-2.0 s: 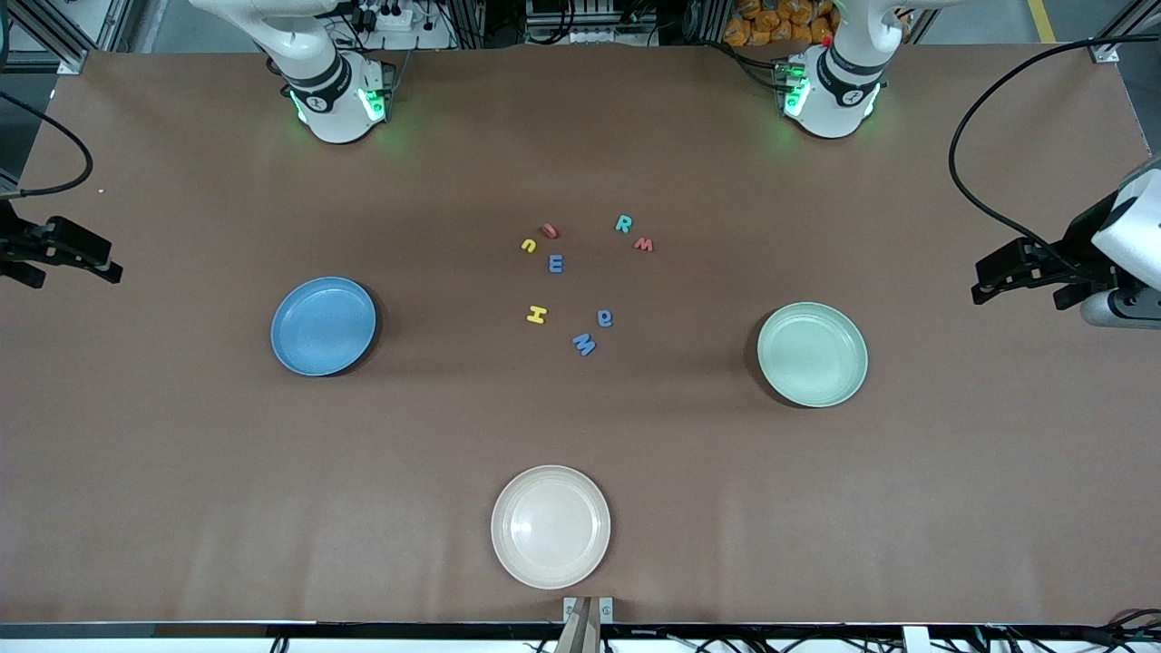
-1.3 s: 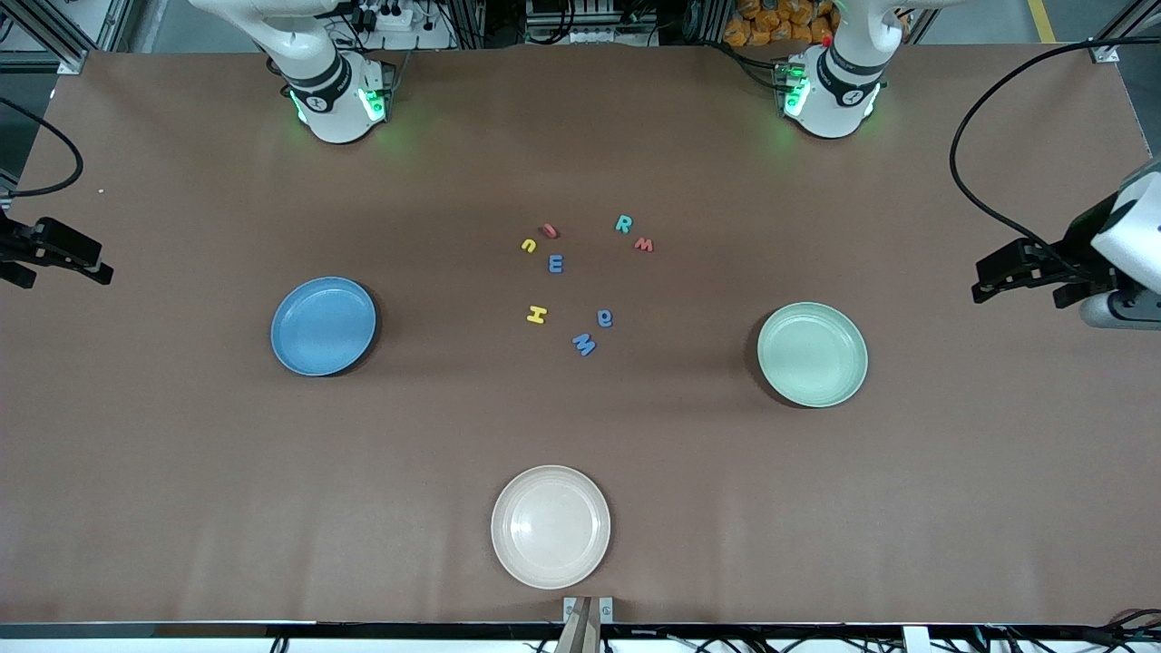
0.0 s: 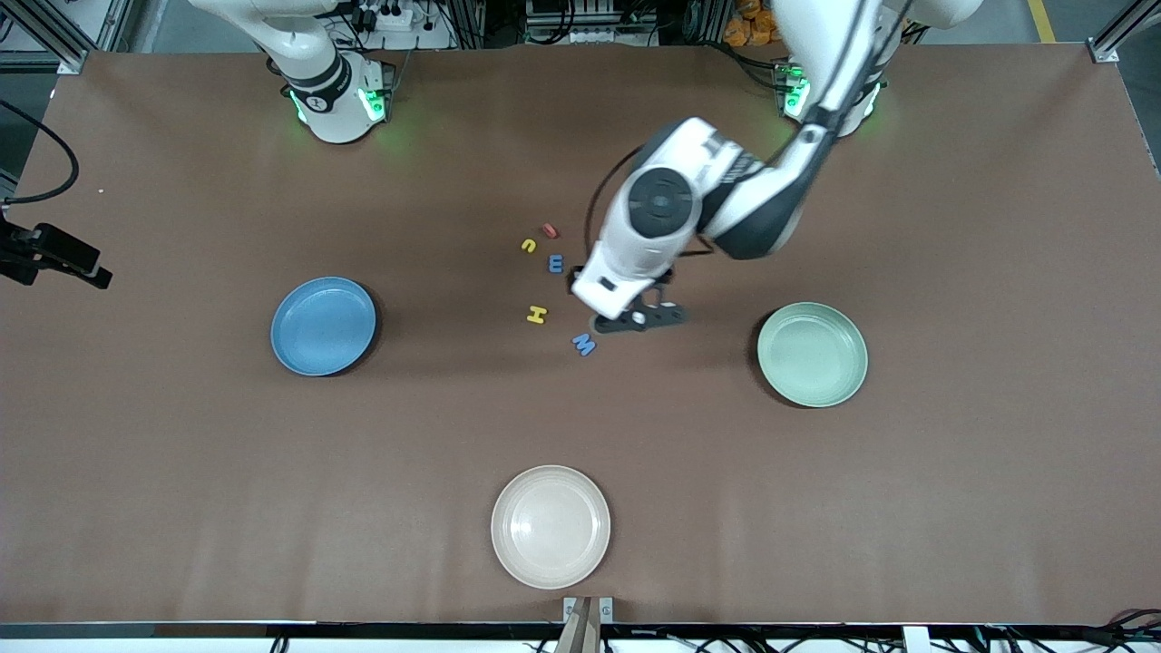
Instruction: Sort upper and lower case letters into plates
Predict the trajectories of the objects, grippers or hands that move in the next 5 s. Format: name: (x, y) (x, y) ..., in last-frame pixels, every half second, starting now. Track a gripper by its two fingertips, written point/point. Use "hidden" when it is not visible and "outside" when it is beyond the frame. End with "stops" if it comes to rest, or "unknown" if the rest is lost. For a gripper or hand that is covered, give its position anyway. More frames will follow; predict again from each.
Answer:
robot's left gripper: (584, 292)/(638, 285) (533, 267)/(579, 250) (529, 268)/(567, 243) (537, 256)/(570, 228) (540, 246)/(568, 222) (537, 247)/(559, 226) (541, 243)/(557, 227) (548, 238)/(551, 235) (560, 249)/(563, 246) (655, 278)/(660, 276) (762, 321)/(768, 321)
robot's right gripper: (38, 278)/(106, 282) (39, 279)/(107, 282) (43, 279)/(112, 282) (47, 280)/(116, 282) (47, 280)/(116, 282) (46, 280)/(115, 282) (45, 280)/(114, 282) (47, 280)/(116, 283) (48, 280)/(117, 283) (49, 281)/(118, 283) (82, 288)/(149, 288)

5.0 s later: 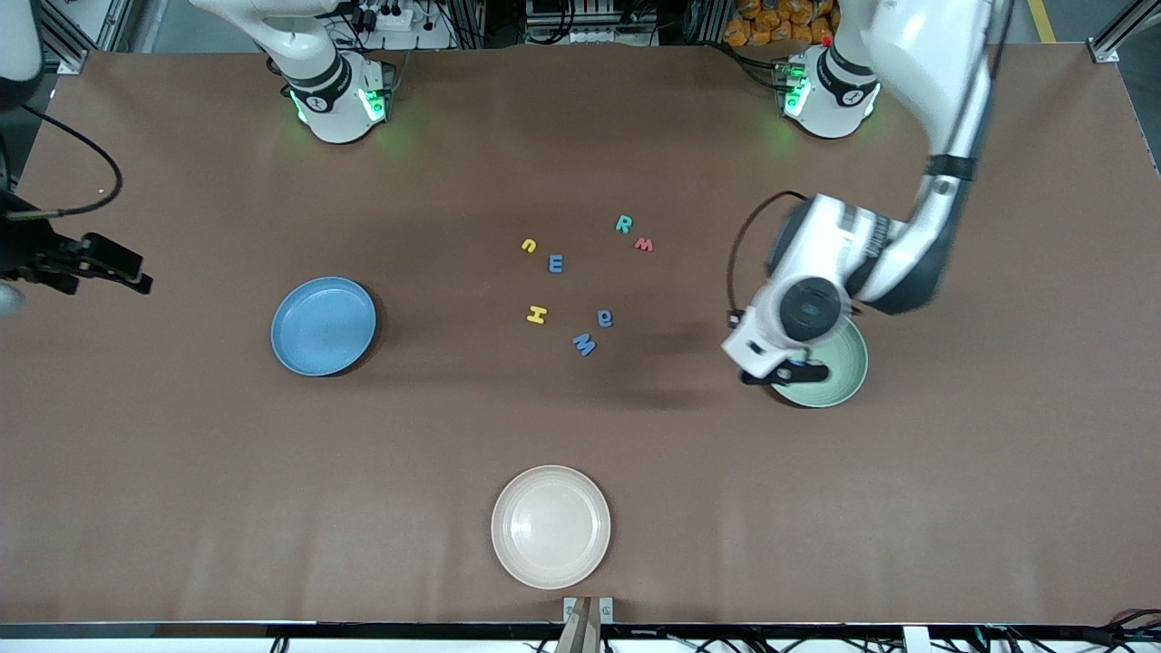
robot's left gripper: (761, 321)/(767, 320) (804, 350)/(810, 351) (788, 348)/(822, 352) (767, 347)/(819, 348) (728, 349)/(780, 344) (695, 350)/(746, 338) (667, 354)/(717, 342) (634, 356)/(683, 346) (604, 348)/(652, 354) (570, 337)/(612, 359) (563, 327)/(598, 355)
robot's right gripper: (81, 288)/(149, 287) (163, 297)/(230, 289) (253, 287)/(318, 286) (298, 273)/(360, 281) (326, 257)/(386, 271) (324, 251)/(384, 266) (352, 241)/(409, 259) (389, 233)/(440, 253) (430, 231)/(476, 249) (460, 230)/(505, 245) (492, 232)/(531, 242)

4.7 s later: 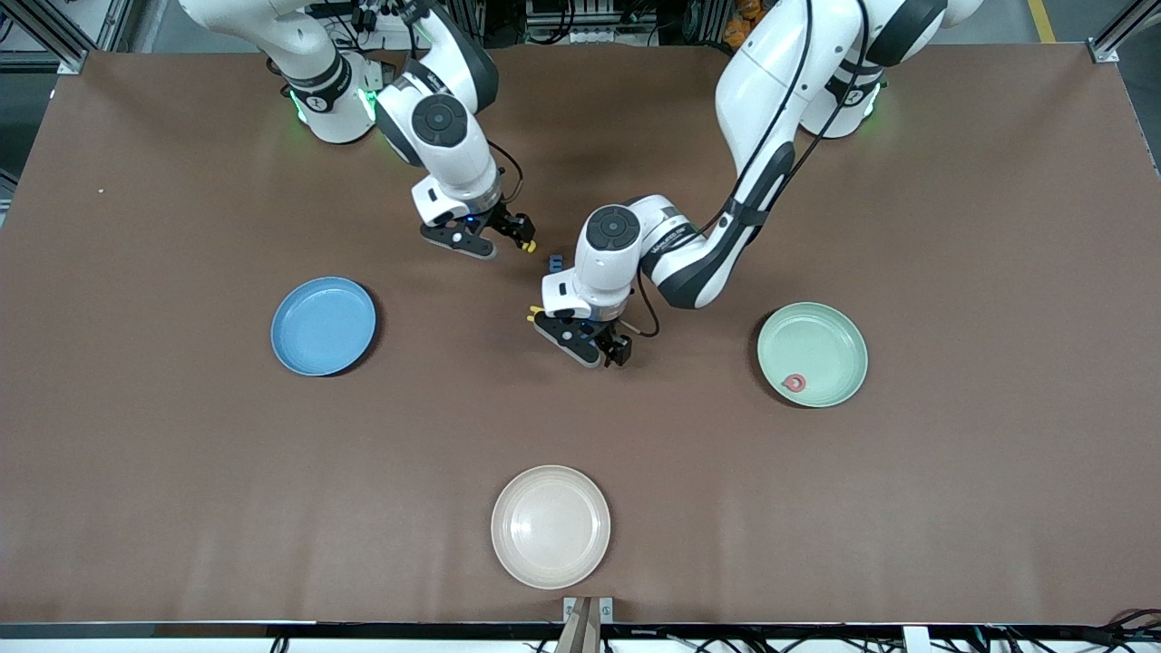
blue letter W: hidden (584, 343) (584, 343) (584, 343) (584, 343) (605, 355) hidden hidden hidden hidden hidden
robot's left gripper: (568, 335)/(606, 362) (559, 321)/(592, 350) (574, 329)/(602, 363) (575, 335)/(593, 358) (576, 340)/(589, 355) (596, 346)/(610, 361) (666, 360)/(683, 376) (770, 357)/(788, 373) (811, 347)/(830, 359) (769, 335)/(812, 357) (702, 325)/(750, 337)
robot's right gripper: (475, 231)/(518, 244) (499, 232)/(535, 240) (504, 238)/(534, 247) (508, 239)/(533, 250) (514, 240)/(536, 251) (518, 242)/(537, 251) (519, 249)/(529, 254) (442, 271)/(454, 276) (339, 310)/(352, 314) (299, 318)/(312, 320) (264, 328)/(307, 333)

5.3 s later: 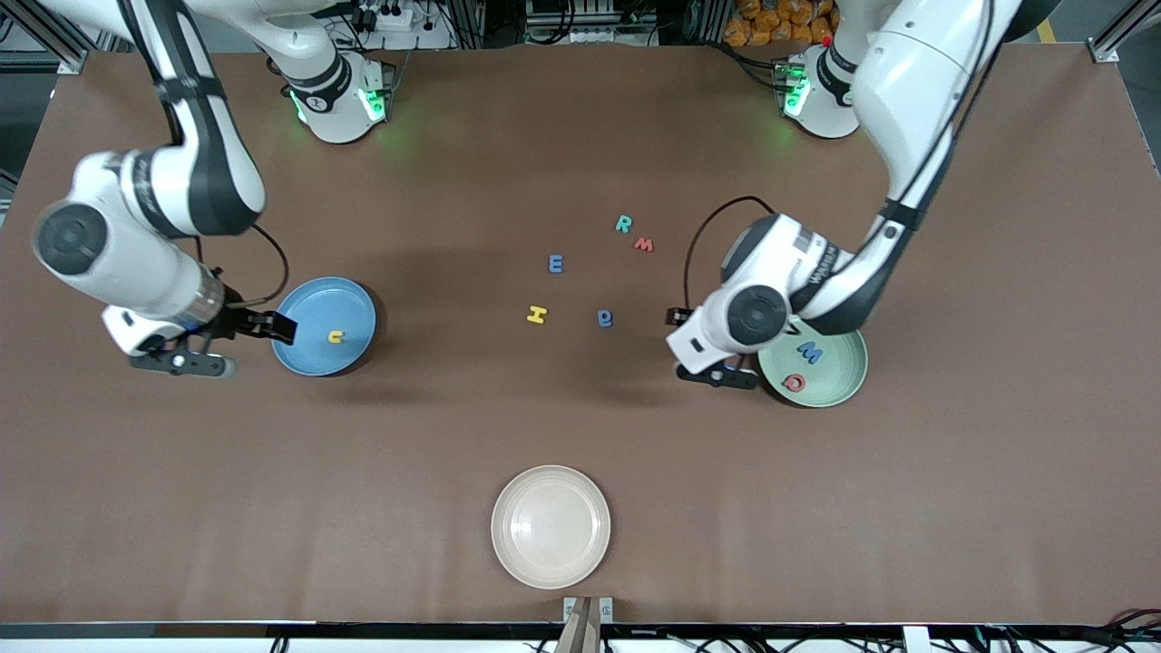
robot's left gripper: (683, 323)/(733, 330) (645, 320)/(694, 319) (605, 316)/(654, 313) (574, 316)/(621, 308) (533, 306)/(582, 308) (508, 307)/(552, 322) (510, 305)/(551, 324) (516, 308)/(556, 326) (520, 314)/(542, 323) (524, 314)/(541, 321) (549, 320)/(566, 325)
robot's right gripper: (235, 334)/(289, 339) (187, 331)/(250, 330) (166, 323)/(234, 320) (159, 318)/(230, 313) (185, 315)/(255, 307) (187, 314)/(255, 307) (182, 313)/(249, 307) (187, 312)/(254, 305) (194, 312)/(261, 303) stops

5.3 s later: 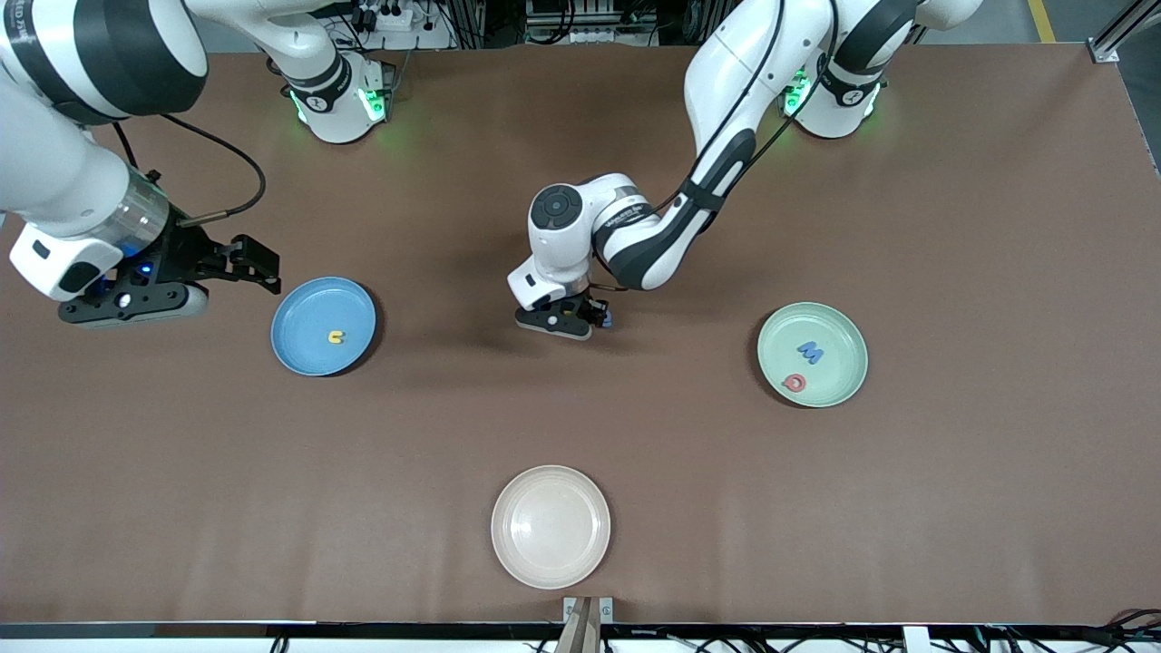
blue letter m: hidden (555, 263) (555, 263) hidden hidden hidden hidden hidden hidden hidden (312, 345)
robot's left gripper: (561, 322)/(579, 325) (617, 332)/(636, 338) (735, 357)/(752, 368) (790, 344)/(807, 355) (780, 338)/(812, 359) (755, 335)/(801, 358) (709, 322)/(757, 333) (659, 304)/(707, 308) (636, 291)/(682, 291) (599, 246)/(646, 240) (588, 228)/(630, 216)
robot's right gripper: (210, 297)/(277, 288) (271, 278)/(337, 271) (404, 267)/(464, 254) (503, 258)/(553, 250) (533, 254)/(576, 252) (542, 259)/(573, 258) (540, 262)/(569, 261) (548, 266)/(562, 265) (517, 285)/(530, 286) (374, 335)/(388, 336) (293, 333)/(310, 333)

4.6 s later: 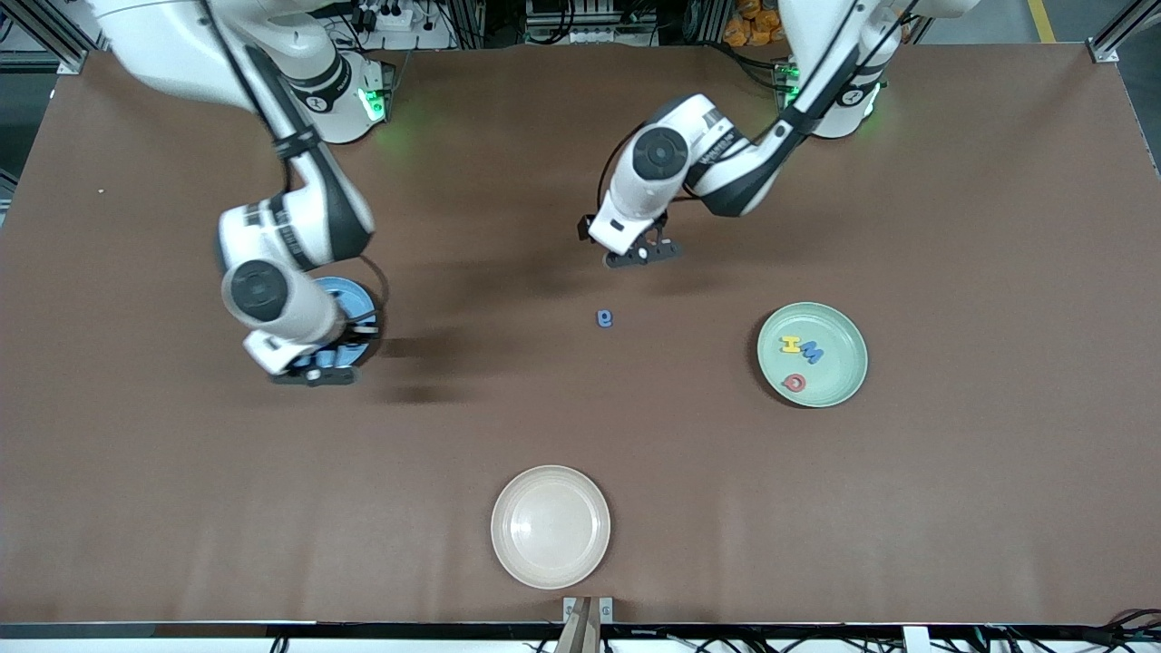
robot's right gripper: (341, 340)/(356, 340) (285, 330)/(313, 330) (242, 314)/(299, 314) (199, 278)/(263, 278) (155, 270)/(224, 269) (100, 265)/(172, 266) stops

